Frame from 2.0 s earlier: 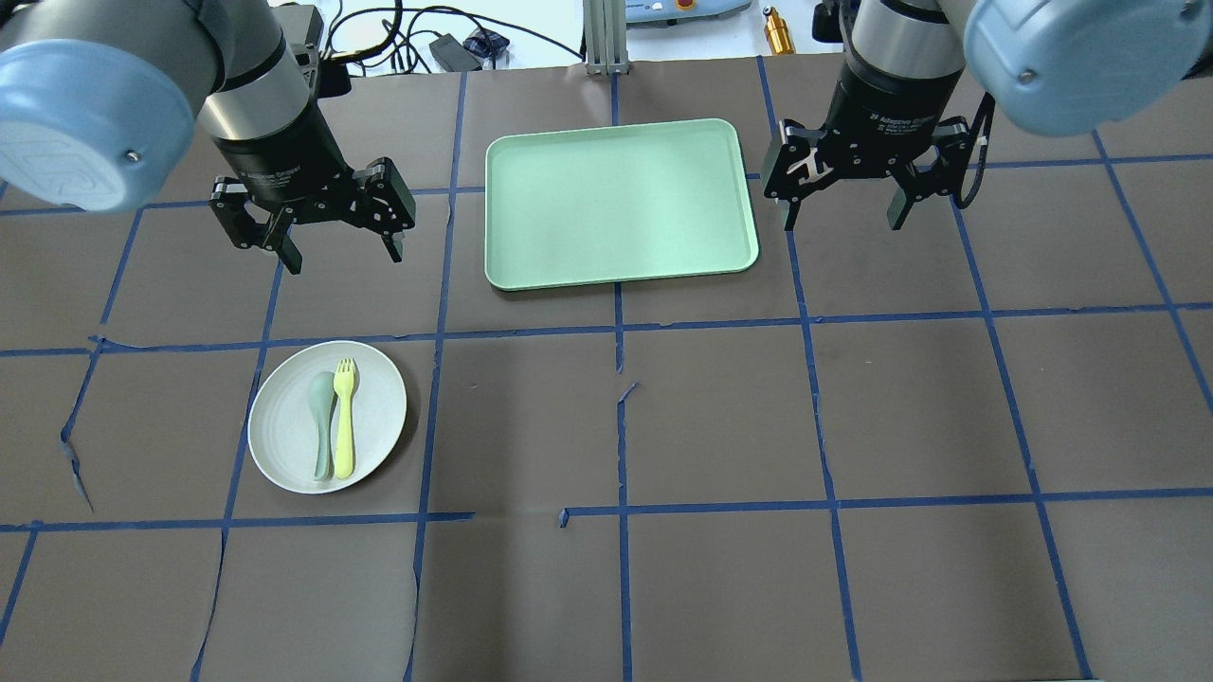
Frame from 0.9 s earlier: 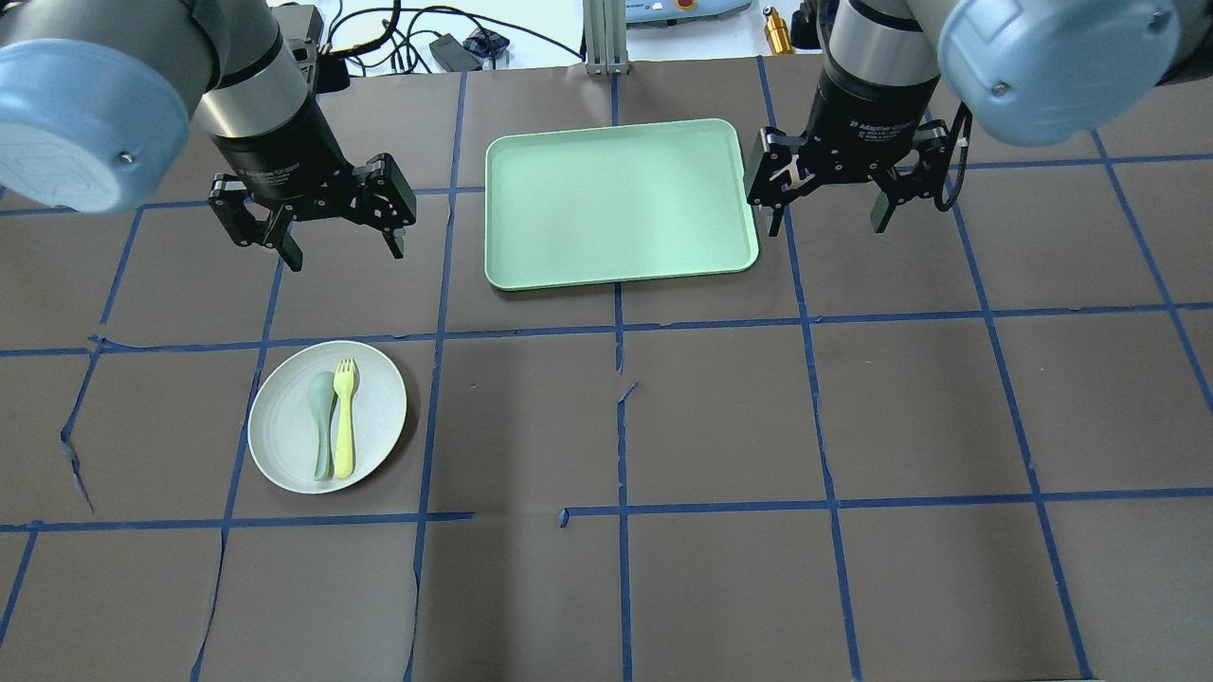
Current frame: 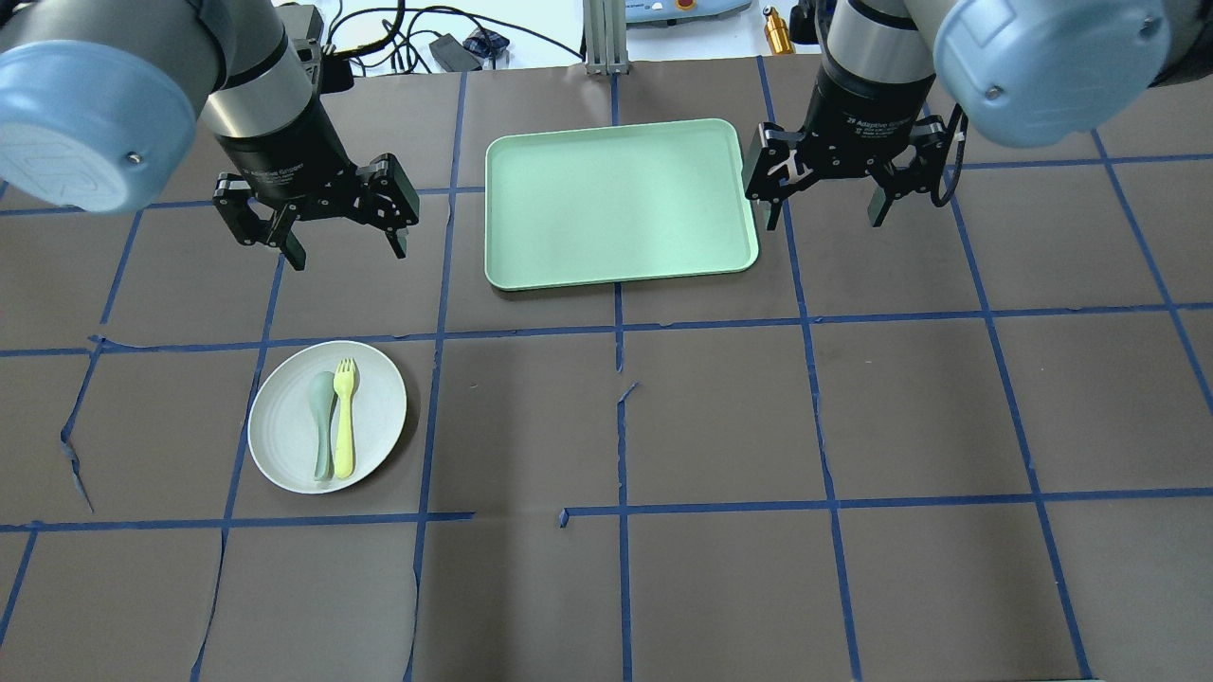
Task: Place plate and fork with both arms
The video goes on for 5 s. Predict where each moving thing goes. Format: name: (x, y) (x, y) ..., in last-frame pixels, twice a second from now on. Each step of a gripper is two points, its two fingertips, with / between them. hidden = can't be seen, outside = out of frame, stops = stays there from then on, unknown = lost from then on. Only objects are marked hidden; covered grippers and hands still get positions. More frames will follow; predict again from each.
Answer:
white round plate: (328, 417) (328, 417) (328, 417) (328, 417) (328, 417) (327, 414) (325, 408) (357, 366) (424, 286) (491, 205) (575, 182)
yellow plastic fork: (345, 417) (345, 417) (345, 417) (345, 417) (345, 417) (344, 415) (342, 410) (373, 368) (437, 290) (501, 211) (583, 186)
pale green spoon: (322, 421) (322, 421) (322, 421) (322, 421) (322, 421) (321, 419) (319, 414) (350, 373) (414, 295) (479, 218) (560, 195)
robot's left gripper: (308, 264)/(400, 252) (270, 271)/(360, 256) (202, 315)/(278, 303) (206, 395)/(266, 386) (233, 431)/(281, 422) (241, 437)/(282, 429) (246, 425)/(248, 425) (256, 384)/(258, 384) (294, 304)/(295, 303) (410, 219)/(412, 218) (511, 199)/(513, 198)
robot's right gripper: (774, 223)/(869, 220) (771, 228)/(864, 226) (769, 232)/(859, 228) (769, 236)/(859, 232) (768, 241)/(857, 238) (764, 246)/(851, 242) (767, 242)/(853, 239) (775, 240)/(862, 235) (781, 236)/(868, 230) (799, 234)/(887, 225) (800, 234)/(888, 225)

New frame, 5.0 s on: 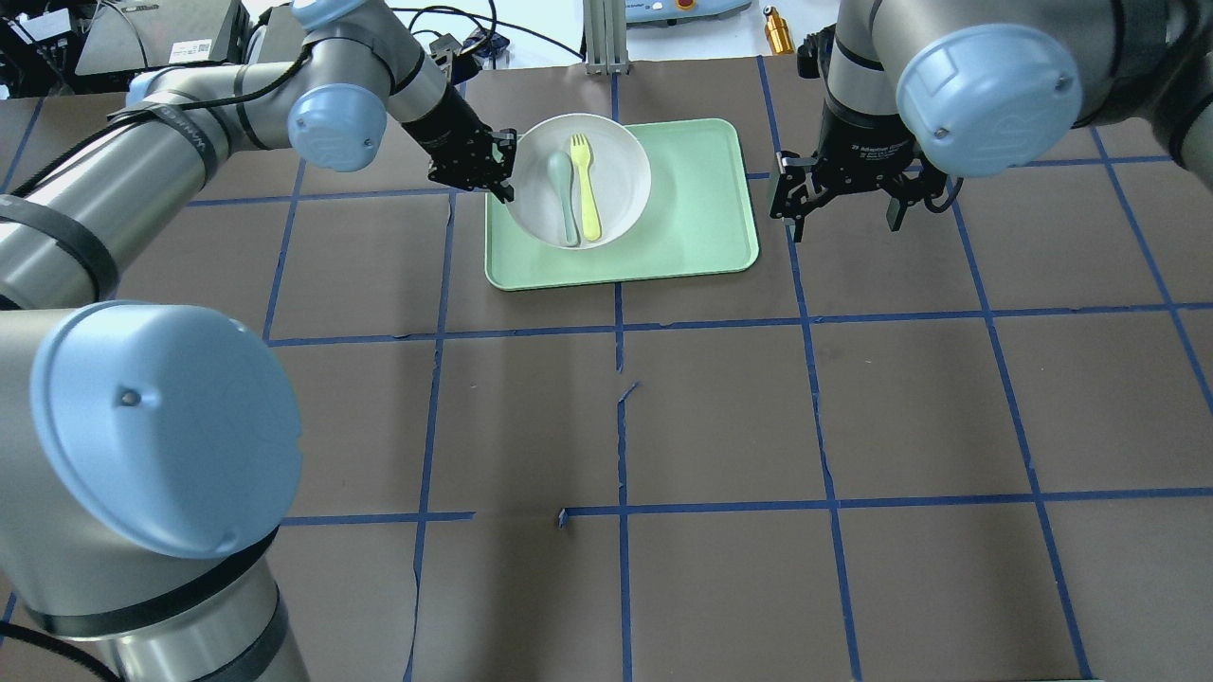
white round plate: (578, 182) (613, 201) (627, 210) stops
yellow plastic fork: (586, 186) (620, 207) (631, 216) (631, 216) (631, 216) (631, 216) (631, 216) (631, 216) (631, 216) (635, 216) (641, 213)
pale green spoon: (563, 195) (598, 212) (612, 218) stops
robot's left gripper: (513, 200)/(515, 199) (544, 214)/(546, 214) (550, 210)/(567, 206) (443, 172)/(501, 164) (327, 180)/(392, 178) (305, 194)/(372, 192) (304, 199)/(371, 197) (305, 200)/(371, 200) (302, 200)/(368, 201) (298, 199)/(364, 200) (289, 197)/(357, 199)
robot's right gripper: (800, 234)/(888, 225) (799, 234)/(888, 225) (796, 225)/(884, 217) (745, 172)/(825, 170) (677, 165)/(729, 165) (638, 193)/(680, 194) (634, 213)/(668, 214) (630, 225)/(663, 225) (630, 227)/(663, 227) (634, 227)/(658, 227) (643, 225)/(649, 225)

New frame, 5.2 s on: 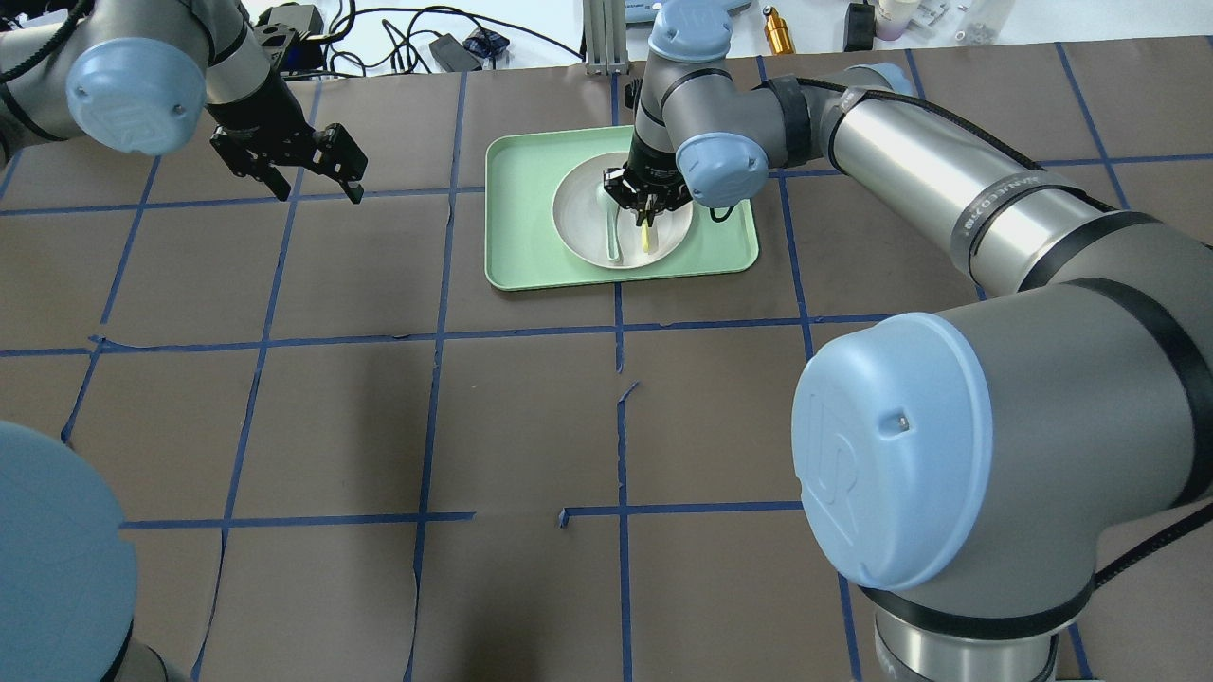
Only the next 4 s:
yellow plastic fork: (643, 212) (670, 183) (708, 180) (725, 189) (732, 197) stops
robot's left gripper: (289, 196)/(356, 198) (287, 194)/(355, 196) (292, 197)/(359, 198) (294, 198)/(361, 200) (296, 193)/(364, 195) (328, 190)/(403, 186) (353, 228)/(437, 222) (342, 230)/(432, 222) (342, 232)/(433, 222)
robot's right gripper: (644, 220)/(650, 220) (663, 183)/(669, 184) (710, 187)/(716, 187) (727, 200)/(742, 199) (716, 186)/(776, 182) (736, 181)/(814, 177) (763, 201)/(852, 197) (773, 219)/(867, 215) (765, 226)/(862, 222)

